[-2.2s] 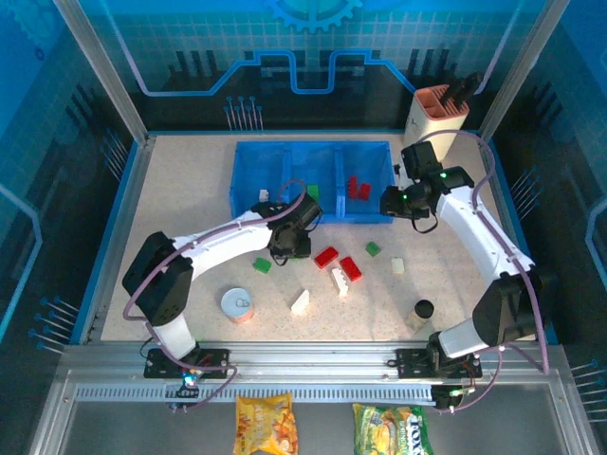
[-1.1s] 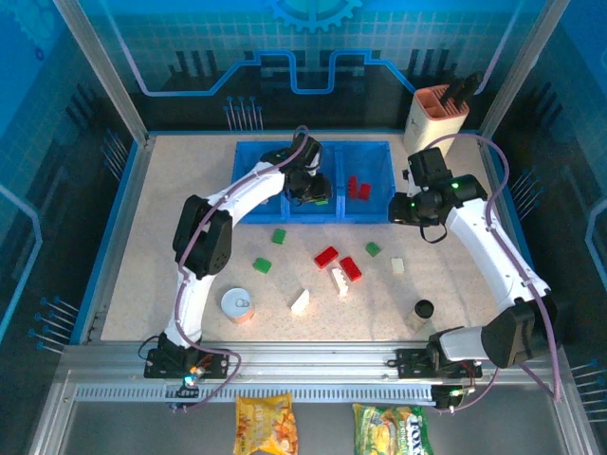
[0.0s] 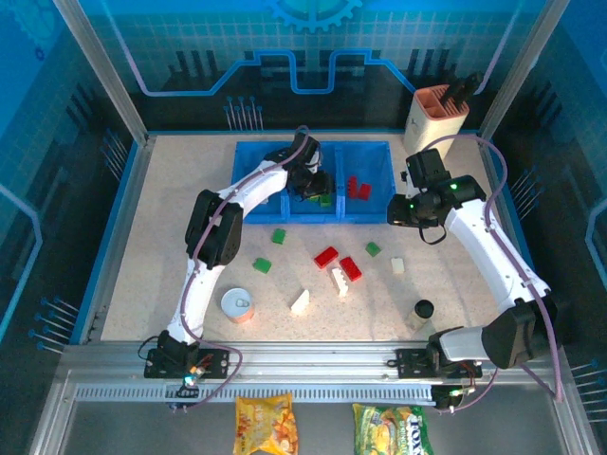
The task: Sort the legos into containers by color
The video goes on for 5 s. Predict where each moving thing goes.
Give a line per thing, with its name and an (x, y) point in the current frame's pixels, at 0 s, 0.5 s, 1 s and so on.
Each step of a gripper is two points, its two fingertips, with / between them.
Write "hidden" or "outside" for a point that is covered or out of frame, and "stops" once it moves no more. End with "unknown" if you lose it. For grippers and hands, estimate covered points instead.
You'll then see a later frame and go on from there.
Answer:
red lego brick: (351, 268) (351, 268) (351, 268) (351, 268) (351, 268) (351, 268) (351, 268) (350, 268) (350, 254) (357, 217) (365, 191)
robot's left gripper: (319, 194)/(331, 192) (316, 188)/(328, 186) (308, 202)/(321, 203) (275, 210)/(290, 211) (235, 211)/(251, 210) (233, 220)/(247, 219) (233, 219)/(247, 218) stops
robot's right gripper: (393, 217)/(406, 218) (390, 222)/(403, 223) (378, 236)/(391, 236) (357, 256)/(371, 253) (346, 264)/(361, 259) (344, 268)/(358, 263) (343, 268)/(356, 263) (345, 267)/(354, 263) (344, 252)/(353, 249) (354, 207)/(363, 207) (358, 184)/(366, 184)

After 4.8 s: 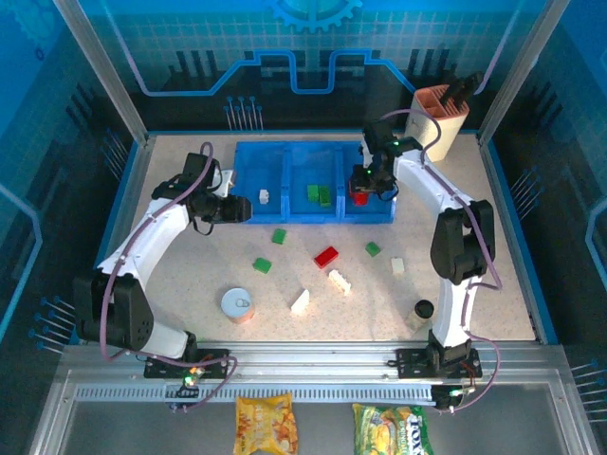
red lego brick: (360, 194) (372, 186) (376, 188) (376, 191) (377, 192) (377, 192) hidden (377, 192) stops
robot's left gripper: (232, 214)/(248, 213) (232, 214)/(248, 213) (232, 214)/(248, 213) (232, 214)/(248, 213) (232, 214)/(247, 213) (231, 216)/(247, 215) (244, 230)/(260, 230) (251, 256)/(269, 258) (251, 260)/(271, 264) (253, 262)/(272, 267) (255, 264)/(270, 267)
robot's right gripper: (356, 190)/(364, 191) (368, 181)/(376, 181) (373, 182)/(381, 182) (370, 186)/(380, 185) (369, 182)/(382, 181) (371, 182)/(385, 182) (373, 204)/(387, 204) (375, 212)/(390, 213) stops

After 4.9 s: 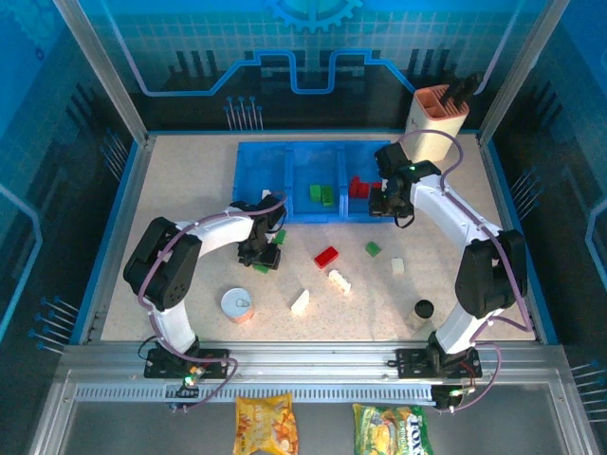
green lego brick: (262, 265) hidden hidden hidden (322, 201) (320, 203) (316, 206) (314, 208) stops
robot's left gripper: (255, 264)/(271, 267) (257, 264)/(270, 267) (275, 251)/(288, 254) (299, 222)/(313, 224) (310, 201)/(324, 200) (309, 203)/(322, 203) (305, 208)/(320, 207) (306, 203)/(323, 202) (302, 200)/(319, 198) (286, 210)/(304, 208) (277, 214)/(294, 212)
robot's right gripper: (376, 212)/(390, 213) (377, 210)/(391, 211) (379, 209)/(393, 210) (383, 212)/(398, 213) (387, 211)/(401, 211) (390, 211)/(405, 211) (390, 212)/(405, 213) (390, 218)/(405, 219) (384, 224)/(398, 225) (371, 241)/(387, 245) (370, 242)/(387, 255)

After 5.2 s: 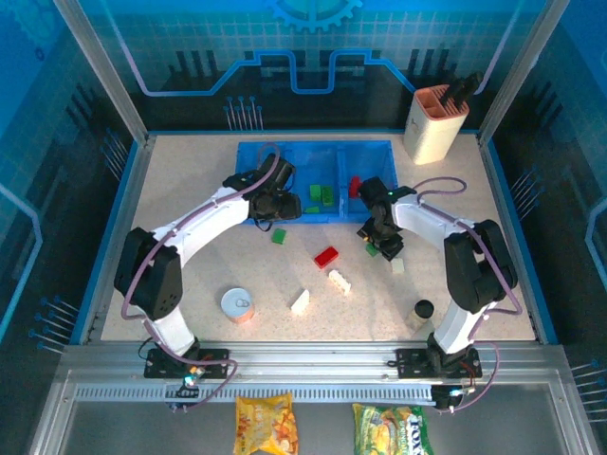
small green lego brick: (373, 248) (373, 248) (373, 248) (373, 248) (367, 245) (343, 230) (313, 211) (303, 201) (303, 199) (303, 202) (303, 205)
robot's left gripper: (276, 214)/(294, 211) (275, 213)/(293, 211) (274, 212)/(292, 210) (274, 212)/(292, 210) (266, 214)/(283, 211) (255, 228)/(273, 224) (250, 245)/(268, 241) (250, 247)/(268, 243) (251, 247)/(268, 243) (251, 247)/(268, 243) (259, 240)/(276, 238)
robot's right gripper: (369, 241)/(385, 255) (368, 243)/(381, 255) (367, 244)/(378, 254) (369, 246)/(377, 253) (365, 243)/(374, 248) (338, 229)/(348, 231) (309, 212)/(318, 212) (298, 203)/(307, 203) (298, 199)/(308, 199) (299, 200)/(311, 200) (304, 191)/(317, 192)

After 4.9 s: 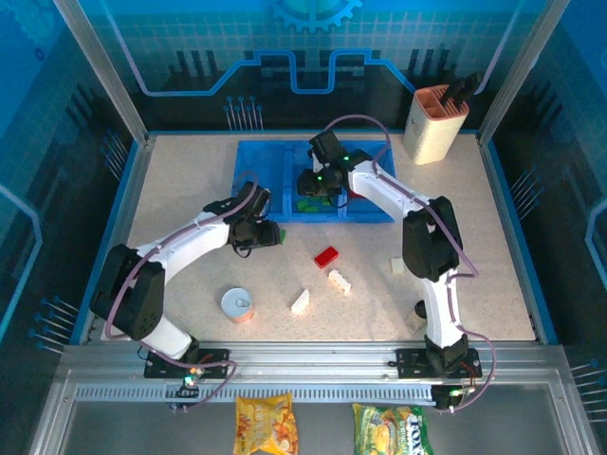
robot's left gripper: (257, 242)/(274, 239) (271, 237)/(288, 237) (270, 232)/(286, 235) (271, 236)/(285, 238) (272, 236)/(285, 238) (273, 236)/(283, 238) (274, 236)/(284, 237) (288, 232)/(297, 234) (305, 213)/(315, 214) (313, 206)/(323, 206) (309, 203)/(319, 203)
robot's right gripper: (302, 191)/(314, 192) (319, 194)/(332, 194) (338, 201)/(352, 202) (342, 201)/(357, 202) (343, 202)/(357, 202) (344, 201)/(357, 201) (344, 201)/(357, 201) (347, 201)/(360, 201) (356, 195)/(370, 196) (362, 197)/(376, 198) (371, 200)/(385, 201)

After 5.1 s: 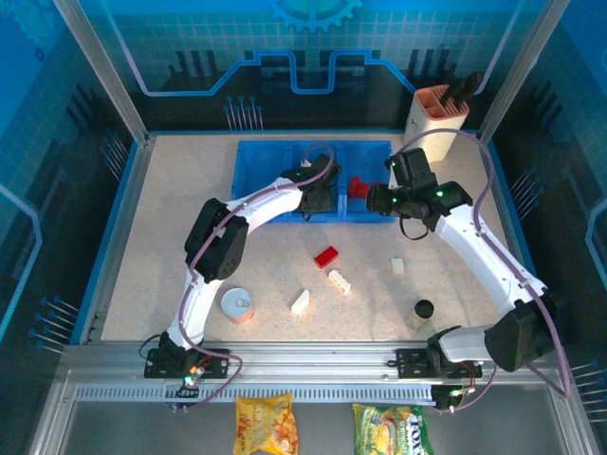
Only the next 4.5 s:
robot's left gripper: (310, 202)/(320, 202) (309, 201)/(322, 201) (309, 200)/(323, 200) (306, 218)/(320, 220) (278, 225)/(292, 226) (259, 232)/(273, 230) stops
robot's right gripper: (372, 200)/(386, 201) (373, 199)/(387, 201) (373, 201)/(387, 202) (367, 217)/(381, 217) (343, 243)/(359, 237) (319, 256)/(340, 243) (315, 265)/(340, 248) (316, 267)/(338, 252) (317, 264)/(335, 252) (327, 257)/(345, 248)

